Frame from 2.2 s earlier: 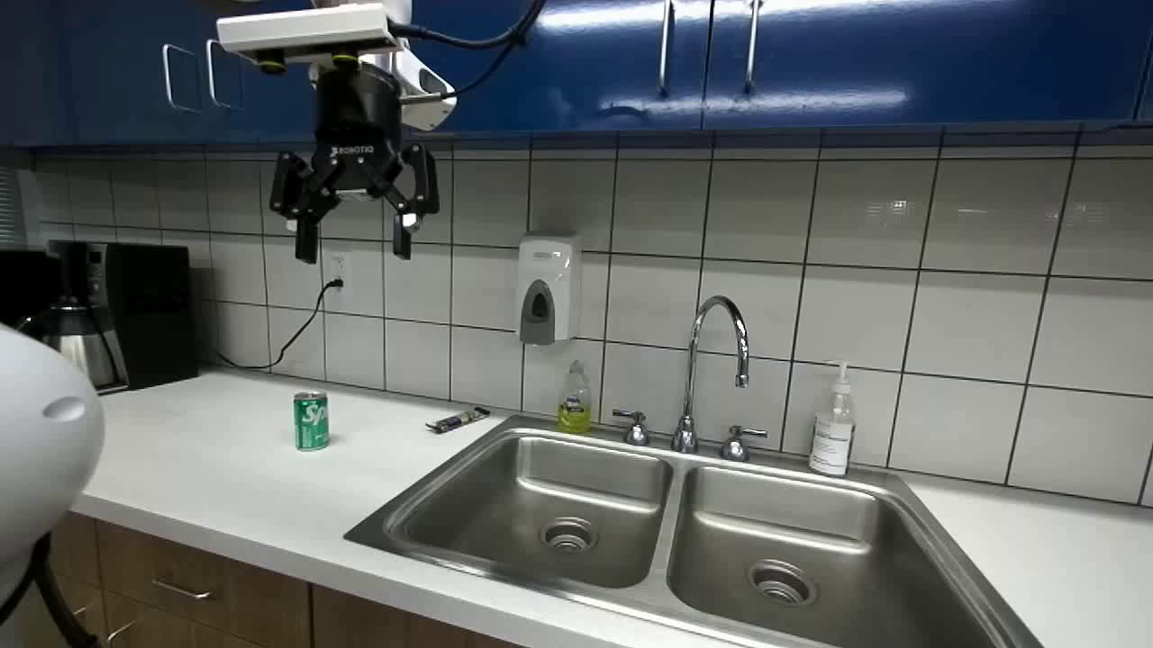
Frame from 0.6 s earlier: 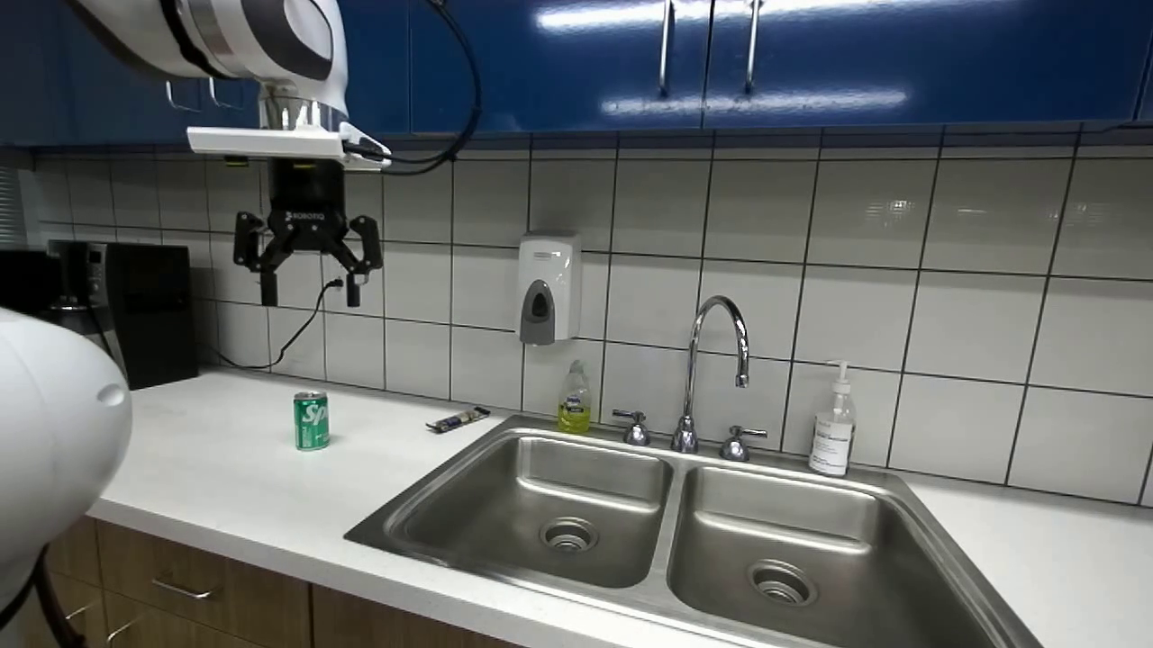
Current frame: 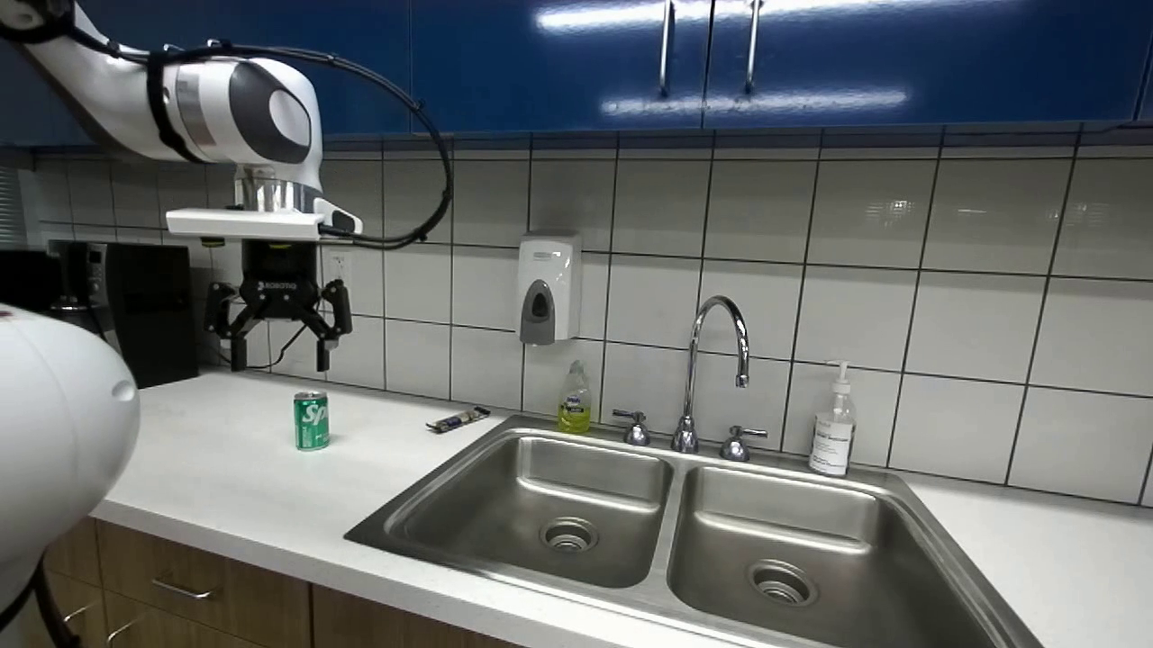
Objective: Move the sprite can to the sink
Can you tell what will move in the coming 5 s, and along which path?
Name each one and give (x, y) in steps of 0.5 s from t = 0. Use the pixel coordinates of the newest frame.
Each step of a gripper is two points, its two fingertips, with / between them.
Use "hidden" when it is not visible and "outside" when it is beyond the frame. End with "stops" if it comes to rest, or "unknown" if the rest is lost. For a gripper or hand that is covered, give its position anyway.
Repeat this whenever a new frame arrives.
gripper: (323, 370)/(244, 371) (325, 409)/(251, 411) (314, 414)/(243, 418) (315, 404)/(250, 409) (303, 402)/(242, 407) (307, 397)/(250, 403) (340, 395)/(288, 400) (340, 395)/(288, 401) (333, 398)/(281, 404) stops

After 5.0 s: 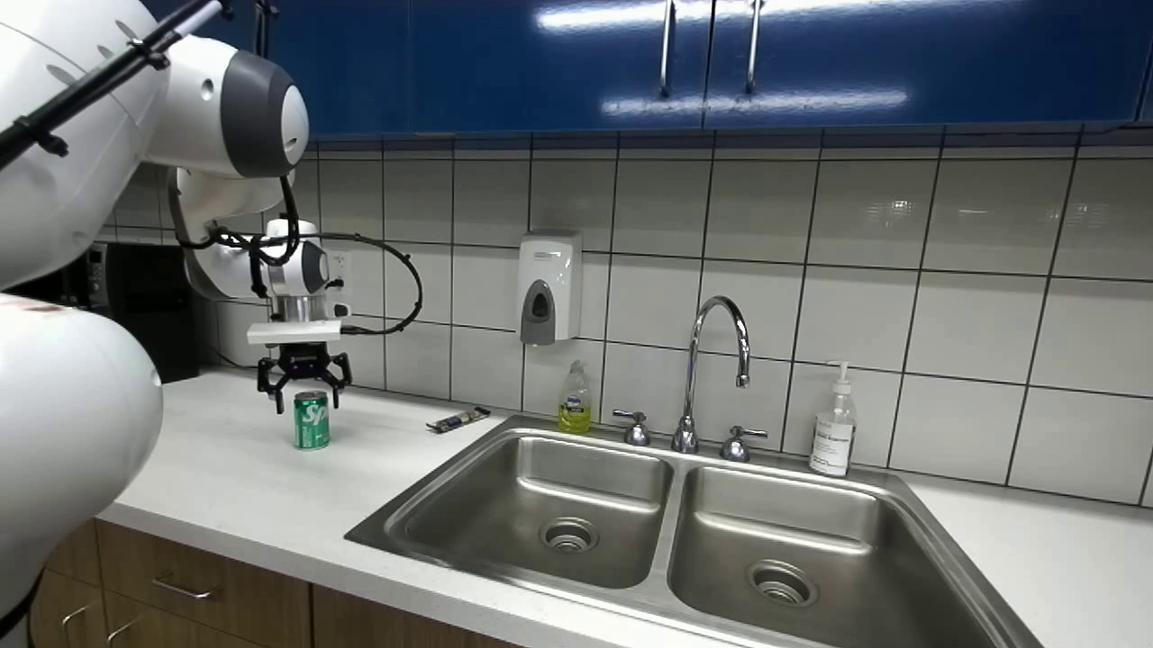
green Sprite can: (312, 421) (313, 420) (314, 419) (318, 415) (329, 399) (352, 391) (375, 397) (397, 403) (423, 415) (456, 435) (486, 458)
gripper: (335, 406)/(284, 412) (336, 407)/(285, 413) (331, 411)/(297, 415) (335, 410)/(302, 413) (343, 387)/(311, 391) (369, 380)/(337, 382) (392, 391)/(360, 392) (414, 396)/(382, 395) (442, 407)/(409, 404) (471, 429)/(438, 425) (507, 454)/(475, 448)

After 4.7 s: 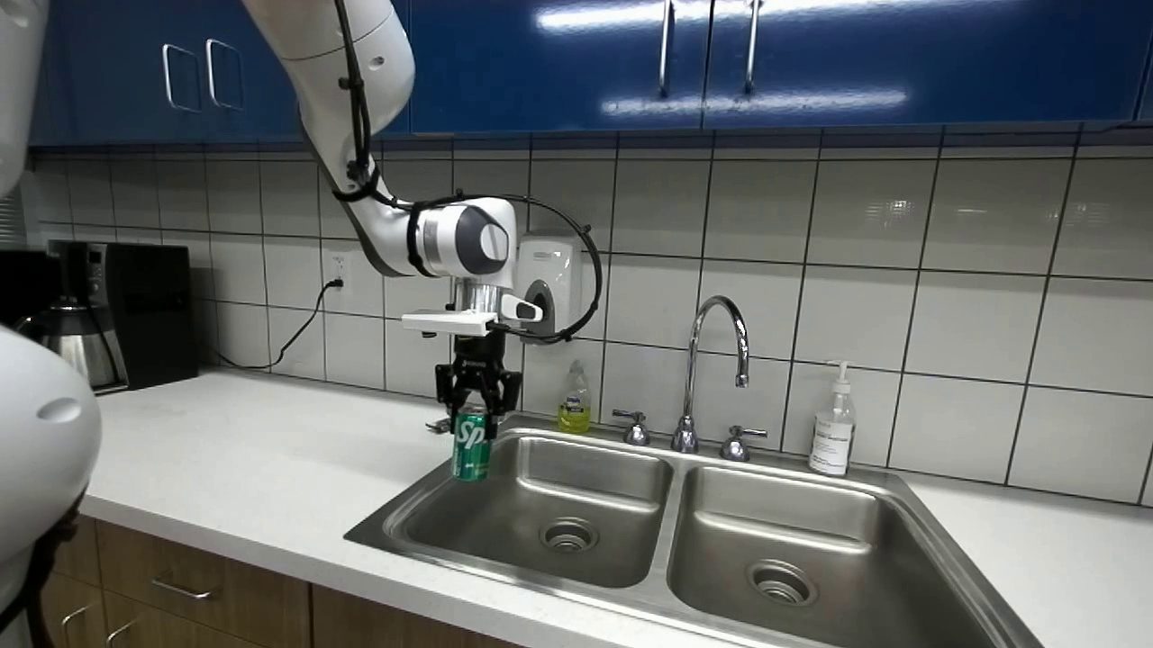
green Sprite can: (472, 445) (494, 469) (494, 491) (494, 515) (496, 533) (497, 538) (499, 542) stops
gripper: (489, 439)/(456, 434) (512, 466)/(480, 459) (510, 488)/(479, 480) (510, 515)/(480, 505) (510, 540)/(480, 530) (513, 545)/(484, 535) (513, 548)/(484, 538) (514, 552)/(485, 541) (528, 545)/(485, 529) (544, 508)/(501, 494) (536, 488)/(491, 474)

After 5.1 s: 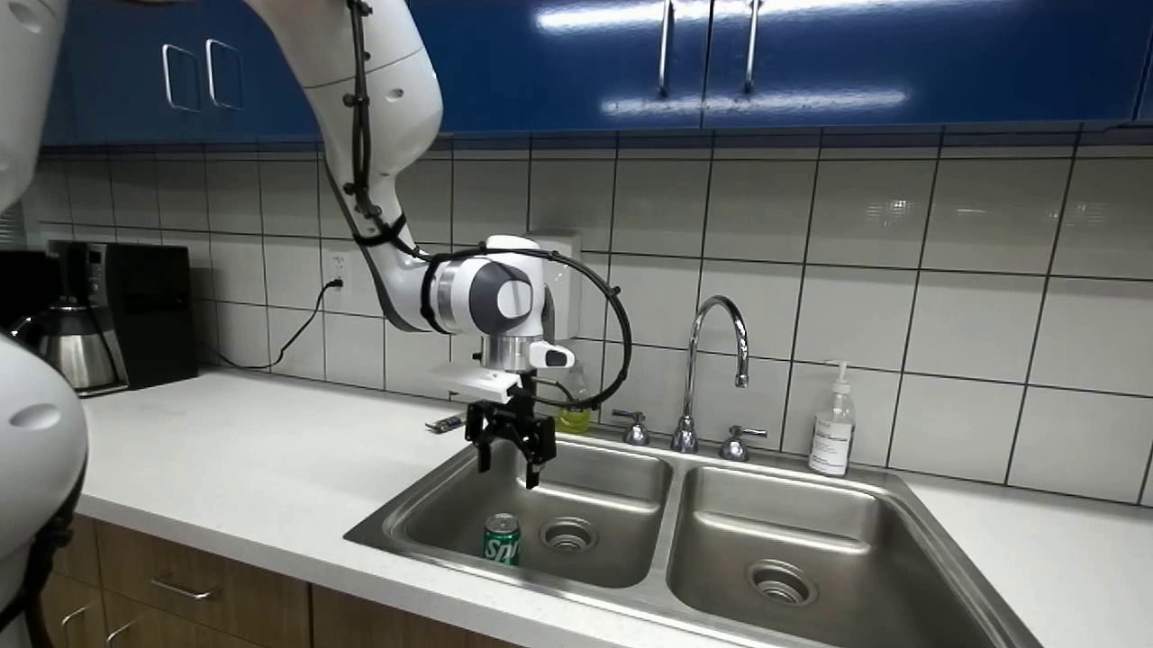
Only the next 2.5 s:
gripper: (532, 486)/(485, 473) (500, 479)/(445, 469) (465, 467)/(404, 458) stops

